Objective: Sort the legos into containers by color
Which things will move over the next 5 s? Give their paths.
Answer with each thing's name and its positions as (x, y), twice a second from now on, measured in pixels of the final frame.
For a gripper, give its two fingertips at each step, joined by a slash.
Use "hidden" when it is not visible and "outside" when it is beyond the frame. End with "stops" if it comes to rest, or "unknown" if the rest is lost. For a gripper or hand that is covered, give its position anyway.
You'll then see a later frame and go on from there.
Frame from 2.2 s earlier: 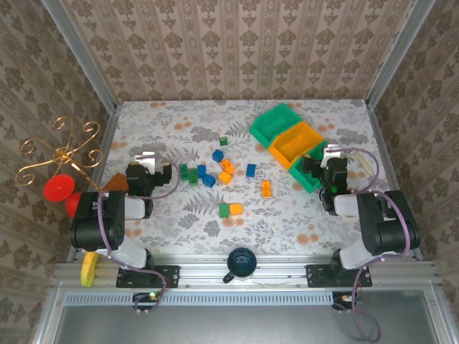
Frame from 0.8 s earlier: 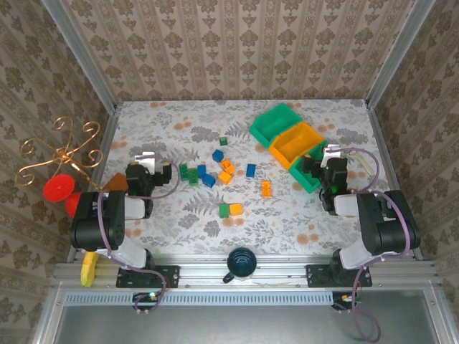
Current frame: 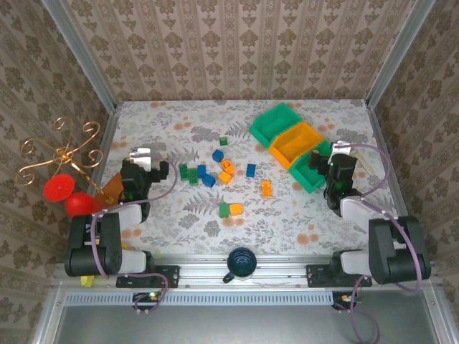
green and orange three-bin tray: (296, 146) (296, 146) (296, 146) (293, 144) (290, 140) (283, 139) (275, 138) (270, 136) (274, 134) stops
robot's left gripper: (136, 157)/(162, 157) (141, 146)/(168, 149) (141, 147)/(168, 148) (139, 148)/(167, 148) (139, 148)/(167, 147) (139, 148)/(166, 148) (138, 148)/(165, 148) (138, 148)/(165, 148) (139, 152)/(166, 150) (141, 148)/(168, 146) (144, 153)/(170, 152)
robot's right gripper: (318, 152)/(344, 156) (322, 144)/(346, 156) (299, 149)/(321, 160) (291, 152)/(310, 161) (289, 150)/(304, 154) (288, 150)/(298, 151) (284, 148)/(292, 147) (279, 141)/(286, 140) (290, 138)/(297, 138) (290, 138)/(297, 138) (286, 139)/(298, 140)

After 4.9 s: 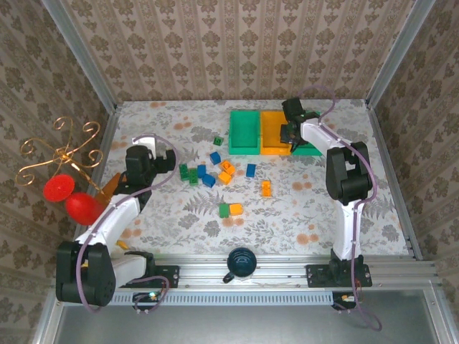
robot's left gripper: (144, 151)/(170, 150) (148, 155)/(173, 153) (181, 138)/(201, 138) (196, 141)/(213, 144) (203, 140)/(219, 143) (205, 139)/(220, 141) (205, 137)/(215, 138) (203, 139)/(209, 140) (209, 126)/(216, 127) (242, 125)/(248, 127) (242, 124)/(253, 128)
robot's right gripper: (287, 139)/(297, 140) (286, 131)/(305, 133) (285, 145)/(310, 148) (290, 147)/(317, 152) (291, 147)/(317, 153) (289, 147)/(316, 153) (287, 148)/(314, 153) (286, 147)/(313, 152) (289, 150)/(315, 156) (294, 150)/(320, 157) (295, 152)/(321, 159)

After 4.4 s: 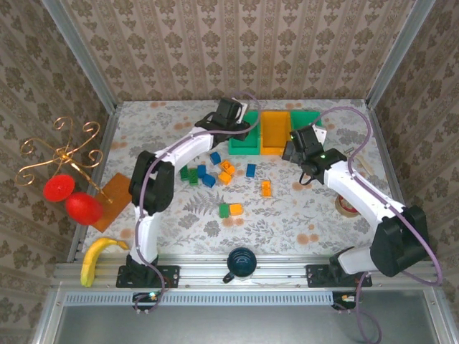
robot's left gripper: (239, 126)/(245, 128) (242, 124)/(253, 128) (235, 123)/(250, 128) (188, 146)/(208, 148) (166, 167)/(185, 164) (172, 166)/(188, 163) (174, 167)/(185, 165) (176, 172)/(186, 170) (177, 173)/(183, 172) (187, 157)/(193, 156) (224, 131)/(231, 132)
robot's right gripper: (293, 150)/(319, 157) (295, 152)/(321, 159) (294, 152)/(320, 159) (283, 157)/(309, 162) (277, 155)/(303, 160) (277, 156)/(304, 161) (276, 157)/(303, 162) (276, 157)/(302, 161) (274, 154)/(300, 158) (274, 156)/(300, 160) (276, 163)/(301, 168)

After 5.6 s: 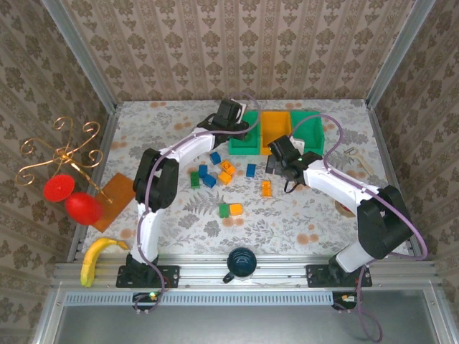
robot's left gripper: (238, 125)/(244, 127) (235, 124)/(246, 127) (218, 114)/(238, 118) (165, 143)/(190, 140) (157, 160)/(183, 156) (156, 160)/(181, 156) (158, 162)/(182, 157) stops
robot's right gripper: (275, 165)/(301, 170) (272, 168)/(298, 172) (260, 164)/(285, 166) (235, 164)/(255, 161) (224, 165)/(239, 160) (222, 168)/(235, 162) (222, 169)/(233, 165) (226, 169)/(233, 167) (240, 163)/(247, 161) (261, 147)/(269, 146) (276, 134)/(283, 134)

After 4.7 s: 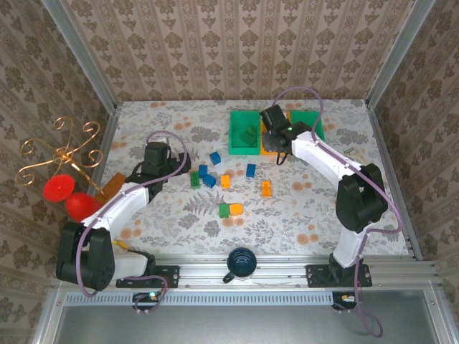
robot's right gripper: (271, 143)/(279, 142) (273, 129)/(281, 129) (271, 129)/(279, 128) (268, 130)/(281, 129) (269, 135)/(284, 134) (269, 166)/(288, 165) (262, 184)/(282, 182) (259, 191)/(277, 189) (264, 193)/(274, 192) (264, 188)/(271, 187) (266, 150)/(273, 149)

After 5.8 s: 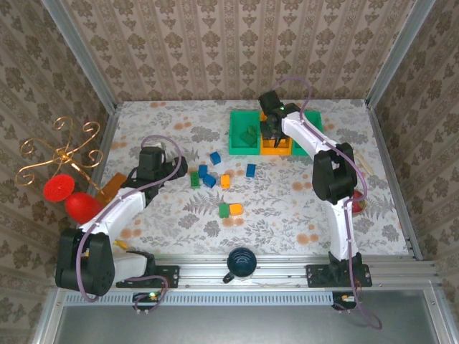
robot's right gripper: (269, 135)/(279, 134) (268, 136)/(280, 134) (257, 137)/(272, 135) (233, 145)/(248, 141) (217, 149)/(232, 143) (211, 152)/(225, 145) (209, 158)/(221, 151) (211, 158)/(219, 153) (214, 157)/(219, 154) (229, 139)/(235, 136) (288, 132)/(295, 132)

